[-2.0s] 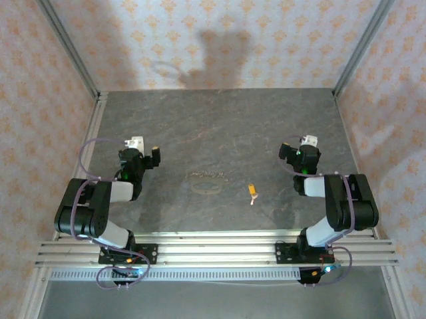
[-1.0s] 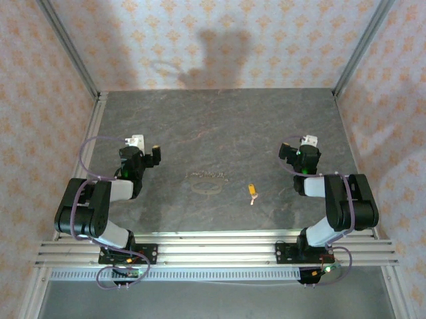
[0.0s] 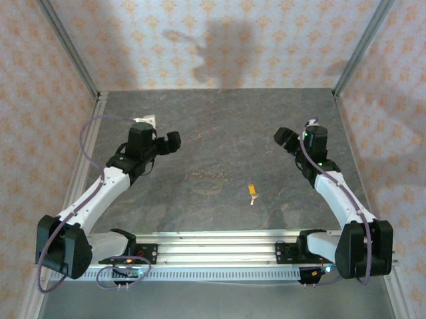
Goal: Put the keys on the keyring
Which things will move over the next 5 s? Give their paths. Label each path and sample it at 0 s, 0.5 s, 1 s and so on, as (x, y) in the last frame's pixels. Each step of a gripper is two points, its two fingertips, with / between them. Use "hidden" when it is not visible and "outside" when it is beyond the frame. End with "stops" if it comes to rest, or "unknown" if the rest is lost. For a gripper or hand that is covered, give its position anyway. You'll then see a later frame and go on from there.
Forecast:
robot's left gripper: (153, 139)/(175, 135) (180, 170)/(201, 166) (188, 173)/(208, 167) (188, 171)/(207, 164) (188, 168)/(207, 161) (190, 160)/(209, 153) (192, 153)/(211, 147) (189, 165)/(208, 159) stops
robot's right gripper: (279, 132)/(292, 140) (238, 169)/(249, 170) (230, 183)/(239, 183) (227, 182)/(237, 182) (223, 177)/(232, 176) (221, 179)/(229, 179) (222, 179)/(229, 179) (223, 180)/(229, 180) (224, 181)/(230, 181) stops

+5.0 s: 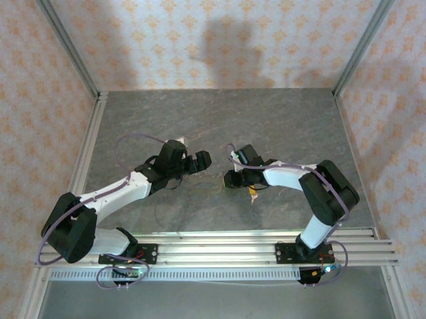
metal keyring plate with small rings: (207, 183) (207, 183) (207, 183) (211, 175) (215, 165) (219, 155) (213, 142) (211, 133) (210, 130) (205, 130) (206, 131)
robot's left gripper: (190, 165)/(209, 158) (190, 165)/(209, 159) (191, 165)/(210, 159) (191, 165)/(210, 158) (188, 166)/(208, 158) (179, 143)/(198, 135) (187, 129)/(201, 126) (198, 116)/(203, 116) (201, 111)/(208, 110) (205, 107)/(211, 106) (209, 104)/(214, 104)
robot's right gripper: (226, 182)/(230, 182) (225, 182)/(229, 181) (225, 180)/(228, 180) (226, 180)/(227, 180) (226, 178)/(226, 178) (218, 141)/(218, 141) (216, 122)/(216, 122) (223, 114)/(223, 114) (217, 109)/(217, 109) stops

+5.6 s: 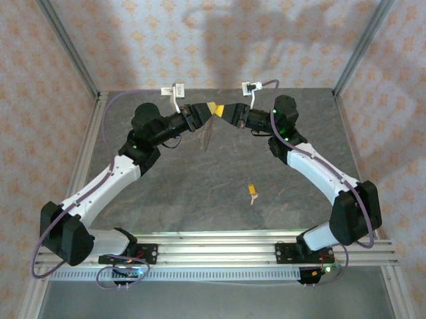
metal keyring plate with small rings: (206, 132) (212, 131) (215, 131) (218, 130) (223, 132) (228, 137) (229, 138) (230, 139) (227, 134) (229, 121) (229, 120)
robot's left gripper: (211, 105)/(215, 104) (212, 108)/(214, 108) (213, 108)/(213, 108) (213, 111)/(213, 111) (222, 109)/(222, 109) (227, 115)/(227, 115) (227, 117)/(227, 117) (227, 117)/(227, 117) (214, 107)/(224, 110) (213, 102)/(220, 102) (220, 101)/(225, 101)
robot's right gripper: (214, 109)/(214, 109) (215, 109)/(215, 109) (216, 110)/(216, 110) (237, 101)/(240, 102) (240, 108)/(243, 109) (232, 115)/(233, 114) (231, 117)/(231, 117) (231, 117)/(231, 117) (233, 113)/(233, 113) (239, 98)/(239, 98) (237, 97)/(237, 97)

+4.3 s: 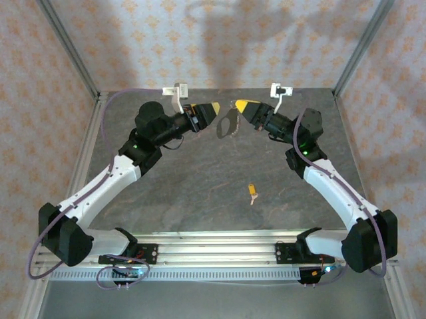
metal keyring plate with small rings: (229, 122) (230, 119) (228, 121) (228, 122) (228, 122) (229, 122) (228, 125) (229, 129) (229, 134) (231, 136) (233, 137)
robot's left gripper: (210, 105)/(218, 105) (217, 101)/(223, 101) (220, 99)/(225, 99) (223, 96)/(228, 97) (227, 97)/(230, 98) (228, 97)/(229, 97) (228, 99)/(228, 99) (229, 106)/(229, 106) (228, 109)/(228, 109) (230, 115)/(230, 115) (231, 116)/(231, 116)
robot's right gripper: (238, 103)/(238, 103) (239, 97)/(239, 97) (235, 98)/(235, 98) (234, 99)/(234, 99) (233, 99)/(233, 99) (233, 100)/(233, 100) (233, 100)/(233, 100) (236, 105)/(239, 106) (242, 107)/(246, 109) (240, 118)/(245, 121) (238, 117)/(242, 120)

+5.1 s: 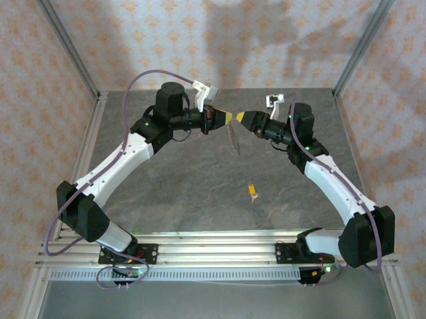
robot's left gripper: (231, 116)/(231, 116) (232, 115)/(232, 115) (233, 115)/(233, 115) (233, 112)/(233, 112) (234, 110)/(234, 110) (233, 108)/(233, 108) (218, 99)/(226, 102) (223, 108)/(229, 109) (230, 109)/(235, 111) stops
robot's right gripper: (238, 117)/(242, 120) (239, 116)/(244, 118) (242, 113)/(246, 113) (239, 115)/(241, 114) (235, 115)/(236, 114) (235, 114)/(235, 114) (238, 116)/(238, 116) (242, 114)/(242, 114) stops

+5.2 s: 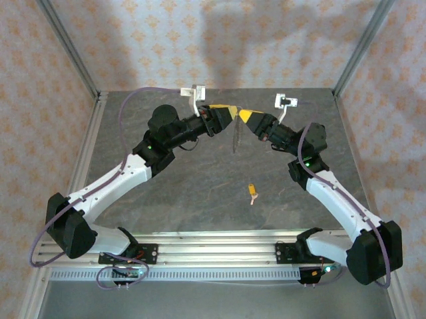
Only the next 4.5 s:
metal keyring plate with small rings: (237, 132) (235, 132) (235, 132) (238, 133) (242, 138) (245, 140) (243, 143) stops
robot's left gripper: (230, 106)/(235, 108) (234, 108)/(238, 109) (235, 108)/(237, 108) (238, 109)/(238, 109) (241, 115)/(241, 115) stops
robot's right gripper: (241, 112)/(241, 112) (241, 112)/(241, 112) (241, 112)/(241, 112) (241, 112)/(242, 112) (256, 112)/(259, 111) (251, 120)/(253, 118) (251, 121)/(253, 119) (255, 120)/(257, 117) (246, 119)/(247, 117) (246, 122)/(247, 120)

